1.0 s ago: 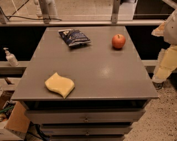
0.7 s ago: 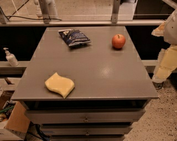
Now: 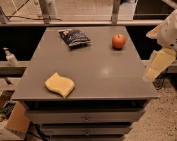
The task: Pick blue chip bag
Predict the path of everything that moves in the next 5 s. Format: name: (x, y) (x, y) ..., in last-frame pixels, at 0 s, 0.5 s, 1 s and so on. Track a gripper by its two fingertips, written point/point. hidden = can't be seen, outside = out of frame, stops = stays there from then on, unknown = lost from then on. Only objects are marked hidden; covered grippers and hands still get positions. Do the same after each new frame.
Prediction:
blue chip bag: (74, 38) (74, 38) (74, 38) (74, 38) (74, 38) (74, 38) (74, 38) (74, 37) (75, 34) (76, 34) (77, 33)
robot gripper: (147, 80)/(147, 35) (119, 75)/(125, 37) (101, 70)/(110, 36) (90, 66)/(101, 34) (87, 61)/(98, 31) (83, 55)/(94, 28) (76, 48)/(87, 26) (73, 47)/(83, 27) (74, 42)/(80, 29) (76, 38)/(79, 32) (76, 36)/(78, 32)

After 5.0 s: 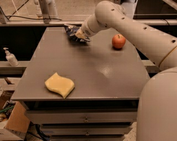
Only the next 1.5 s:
blue chip bag: (77, 33) (73, 30) (67, 24) (60, 17)
robot gripper: (76, 36)/(78, 32) (73, 28)/(74, 26) (67, 19)/(69, 16) (62, 11)/(64, 8)

